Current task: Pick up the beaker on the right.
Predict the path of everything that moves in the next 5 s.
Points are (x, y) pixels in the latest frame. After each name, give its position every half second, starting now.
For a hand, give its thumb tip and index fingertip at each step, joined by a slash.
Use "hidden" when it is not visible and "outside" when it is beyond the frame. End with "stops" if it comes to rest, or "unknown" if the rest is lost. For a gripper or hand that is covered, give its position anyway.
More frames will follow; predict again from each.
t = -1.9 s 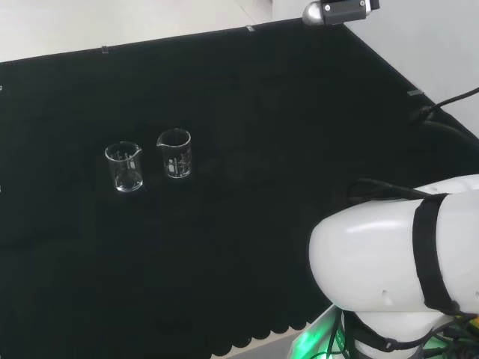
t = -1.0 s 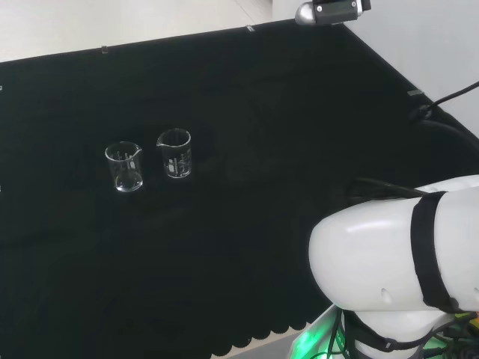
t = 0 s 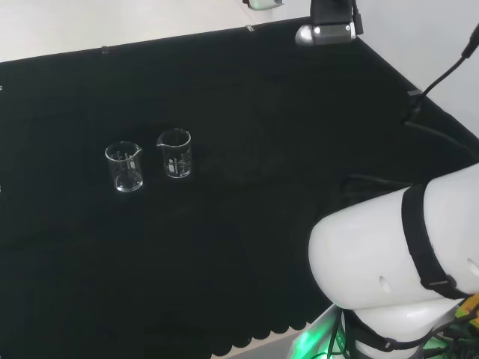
five-fingered robot hand: outside outside (248, 32)/(258, 11) (242, 45)/(250, 24) (233, 62)/(239, 39) (225, 79)/(231, 52) (221, 93)/(225, 59) (219, 112)/(215, 70) (219, 121)/(212, 80) (215, 127)/(206, 88) (210, 133)/(199, 93)

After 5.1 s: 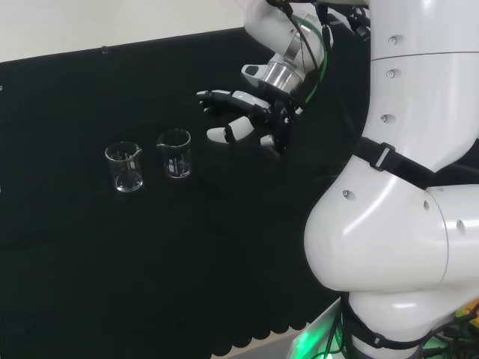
five-fingered robot hand: (209, 135)/(198, 94) (205, 140)/(194, 100) (202, 145)/(190, 106) (198, 148)/(185, 112) (195, 150)/(180, 117) (192, 152)/(176, 119) (188, 154)/(172, 119) (183, 155)/(167, 121) (178, 157)/(162, 125) (175, 160)/(160, 128) (174, 160)/(159, 129)

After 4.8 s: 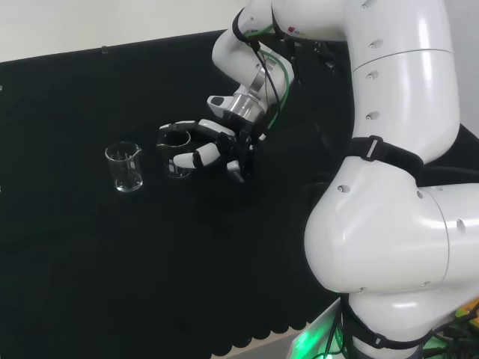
five-fingered robot hand: (174, 160)/(160, 129) (172, 161)/(158, 130) (170, 162)/(155, 131) (168, 162)/(153, 132) (166, 162)/(152, 133) (166, 161)/(151, 133) (169, 160)/(155, 132) (171, 161)/(156, 132) (165, 161)/(150, 133) stops

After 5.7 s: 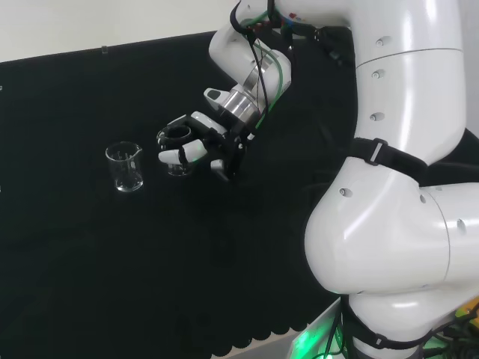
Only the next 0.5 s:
clear glass beaker: (177, 150) (186, 143)
five-fingered robot hand: (160, 156)/(159, 135) (169, 152)/(169, 127)

